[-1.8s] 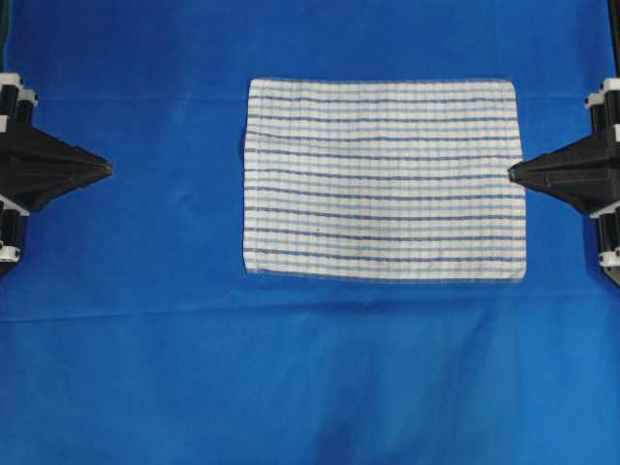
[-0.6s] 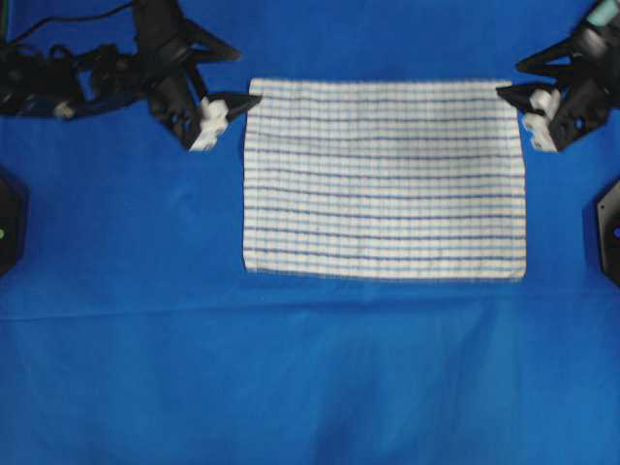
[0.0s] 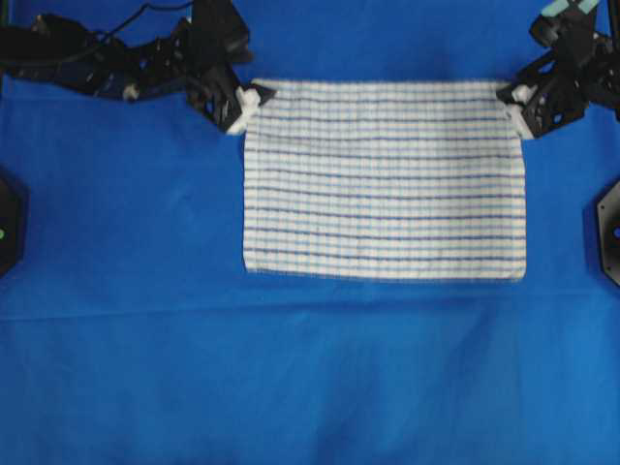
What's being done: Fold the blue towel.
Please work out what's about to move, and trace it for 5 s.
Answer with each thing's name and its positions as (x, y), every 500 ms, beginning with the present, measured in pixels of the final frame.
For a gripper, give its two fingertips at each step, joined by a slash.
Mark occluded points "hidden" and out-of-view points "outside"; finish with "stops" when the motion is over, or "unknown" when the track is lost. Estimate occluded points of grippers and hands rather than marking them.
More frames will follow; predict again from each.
blue-striped white towel: (385, 180) (385, 179) (385, 178) (385, 179) (385, 193) (385, 215) (383, 226) stops
robot's left gripper: (256, 52)/(281, 93) (265, 59)/(280, 83) (271, 75)/(273, 79) (273, 78)/(275, 81) (279, 99)/(281, 103) (268, 183)/(268, 187) (267, 248)/(268, 253) (271, 258)/(272, 262) (272, 231)/(274, 280) (269, 176)/(277, 225) (263, 153)/(274, 200)
robot's right gripper: (493, 99)/(528, 67) (489, 91)/(508, 74) (493, 90)/(504, 79) (498, 82)/(510, 71) (489, 104)/(500, 91) (502, 178)/(509, 163) (507, 238)/(510, 221) (508, 251)/(511, 233) (501, 270)/(511, 218) (499, 211)/(519, 163) (495, 196)/(519, 150)

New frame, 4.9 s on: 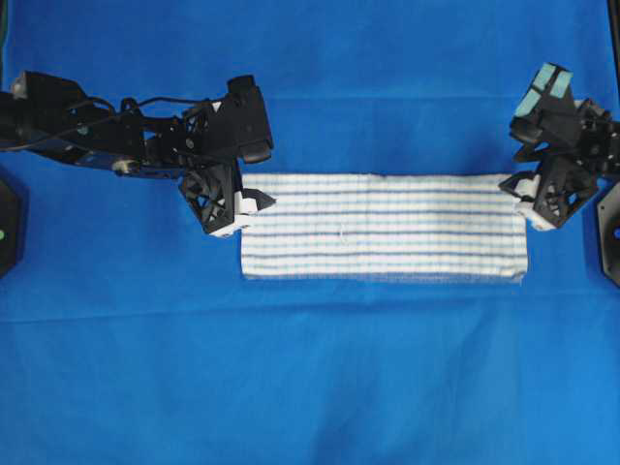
blue-striped white towel: (384, 228) (384, 227) (384, 226) (382, 212) (384, 193) (392, 183) (405, 178) (422, 175) (440, 171) (440, 175) (394, 179)
robot's left gripper: (266, 157)/(276, 205) (259, 159)/(269, 203) (256, 186)/(257, 191) (252, 181)/(253, 186) (256, 170)/(257, 176) (265, 182)/(266, 188) (330, 243)/(330, 250) (413, 295)/(413, 303) (460, 298)/(459, 305) (459, 301)/(459, 308) (370, 292)/(370, 298)
robot's right gripper: (498, 197)/(521, 151) (491, 198)/(515, 155) (496, 186)/(503, 171) (495, 173)/(503, 158) (517, 154)/(526, 136) (514, 158)/(522, 140) (486, 95)/(497, 77) (437, 36)/(449, 19) (431, 26)/(443, 9) (427, 42)/(438, 26) (358, 41)/(368, 25)

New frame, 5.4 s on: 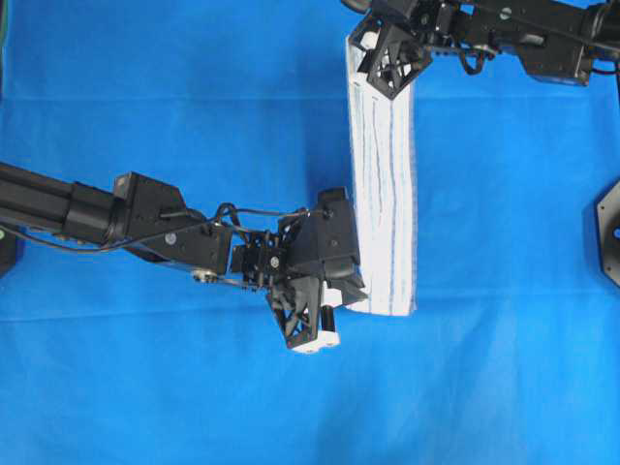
blue-striped white towel: (382, 178) (371, 179) (361, 179) (361, 179) (361, 179) (361, 179) (361, 179) (362, 178) (362, 173) (359, 160) (358, 185)
robot's left gripper: (367, 295)/(368, 301) (348, 269)/(352, 330) (296, 221)/(299, 283) (262, 131)/(269, 195) (262, 111)/(272, 175) (287, 28)/(314, 83) (309, 28)/(338, 74) (320, 47)/(331, 64) (330, 53)/(333, 57) (333, 28)/(336, 32) (328, 96)/(330, 101)
robot's right gripper: (348, 43)/(357, 26) (340, 52)/(366, 6) (377, 60)/(403, 7) (438, 134)/(455, 75) (446, 133)/(464, 76) (418, 68)/(451, 20) (395, 68)/(428, 29) (397, 65)/(416, 42) (399, 61)/(411, 47) (402, 43)/(415, 29) (407, 101)/(417, 85)

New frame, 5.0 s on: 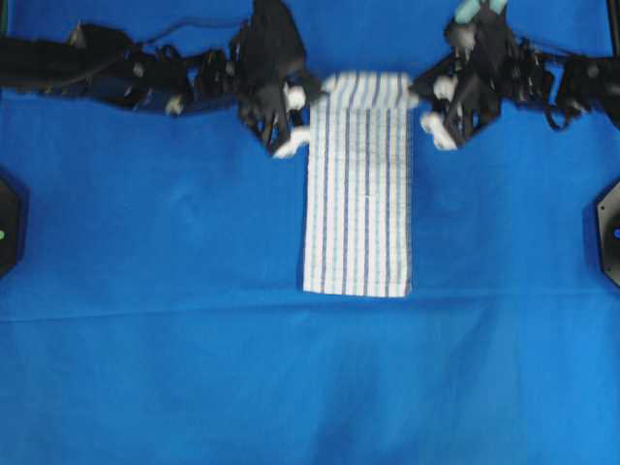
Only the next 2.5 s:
blue-striped white towel: (358, 184) (357, 217) (357, 226) stops
robot's left gripper: (329, 93)/(330, 98) (320, 205)/(320, 211) (318, 256)/(318, 262) (317, 254)/(317, 268) (295, 217)/(292, 274) (227, 170)/(221, 237)
robot's right gripper: (406, 98)/(417, 82) (404, 207)/(410, 188) (402, 257)/(405, 237) (400, 264)/(403, 243) (400, 277)/(406, 223) (468, 214)/(472, 150)

